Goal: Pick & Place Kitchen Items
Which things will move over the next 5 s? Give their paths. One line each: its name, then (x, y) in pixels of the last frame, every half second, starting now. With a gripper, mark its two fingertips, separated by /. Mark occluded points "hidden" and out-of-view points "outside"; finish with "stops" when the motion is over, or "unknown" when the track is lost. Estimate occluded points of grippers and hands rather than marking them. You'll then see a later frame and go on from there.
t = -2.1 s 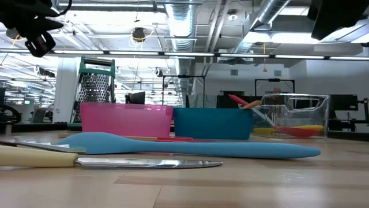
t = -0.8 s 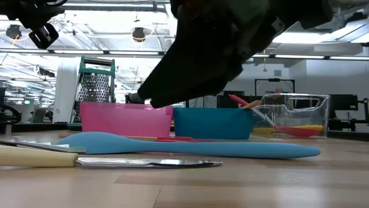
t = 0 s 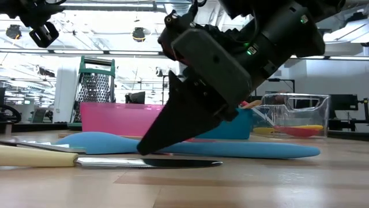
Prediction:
blue silicone spoon: (186, 147) (192, 141) (198, 135) (203, 122) (193, 53) hidden hidden hidden hidden hidden hidden
robot's left gripper: (64, 9)/(59, 0) (64, 8)/outside (65, 6)/outside (65, 5)/outside (65, 5)/outside (65, 4)/outside (65, 3)/outside outside outside outside outside
robot's right gripper: (156, 166)/(164, 161) (163, 165)/(165, 163) (164, 150)/(166, 150) (169, 119)/(172, 120) (164, 46)/(166, 50) outside outside outside outside outside outside

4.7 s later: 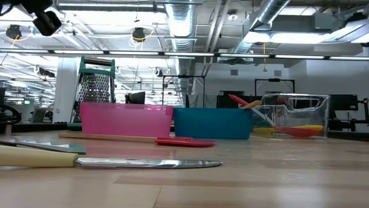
robot's right gripper: outside outside outside outside outside outside outside outside outside outside (265, 19)/(267, 20)

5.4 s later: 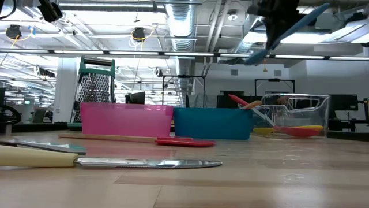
blue silicone spoon: (287, 35) (298, 58) (299, 76) (294, 90) (296, 97) (294, 102) (296, 108) stops
robot's right gripper: (268, 49)/(271, 50) (284, 74)/(286, 74) (285, 95)/(287, 95) (278, 105)/(280, 105) (279, 113)/(281, 113) (277, 116)/(279, 116) (276, 119)/(282, 118) (272, 106)/(283, 107) (273, 83)/(283, 86) (262, 57)/(270, 63) outside/(253, 13)

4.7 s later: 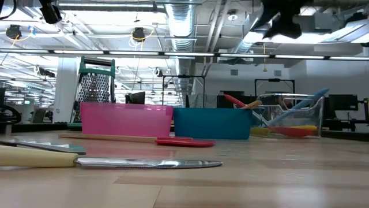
red spatula with wooden handle: (141, 140) (141, 140) (141, 140) (141, 140) (141, 140) (141, 140) (141, 140) (136, 140) (129, 140) stops
robot's right gripper: (254, 30)/(259, 40) outside/(258, 12) (264, 37)/(268, 65) (169, 54)/(180, 66) (136, 92)/(149, 96) (139, 126)/(151, 126) (153, 144)/(158, 143) (160, 141)/(161, 141) (114, 92)/(124, 97) (89, 107)/(100, 109) (81, 123)/(93, 124)

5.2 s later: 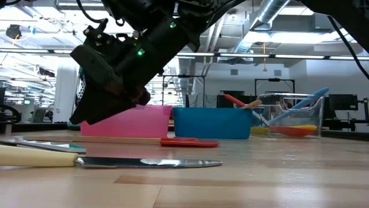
robot's left gripper: outside outside outside outside (42, 29)/(33, 7) (11, 109)/outside (25, 110)/(13, 100) (38, 109)/(26, 101) (56, 118)/(44, 115) (76, 134)/(64, 135) (82, 141)/(72, 143)
robot's right gripper: (78, 125)/(92, 126) (73, 32)/(88, 49) (192, 48)/(191, 59) (223, 107)/(208, 98) (229, 58)/(228, 67) outside outside outside outside outside outside

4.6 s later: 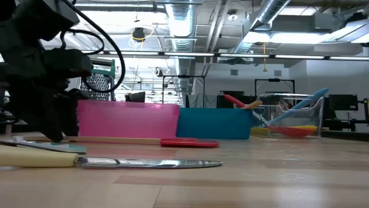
red spatula with wooden handle: (127, 140) (129, 140) (130, 139) (131, 116) (130, 67) (122, 2) (115, 1) (111, 0) hidden hidden hidden
robot's left gripper: (79, 139)/(66, 141) (82, 142)/(73, 143) (80, 142)/(78, 142) (85, 115)/(84, 115) (74, 75)/(72, 71) (76, 18)/(73, 13) (76, 12)/(73, 6) (74, 11)/(71, 4) (74, 10)/(71, 4) (75, 9)/(72, 3) (76, 8)/(72, 1)

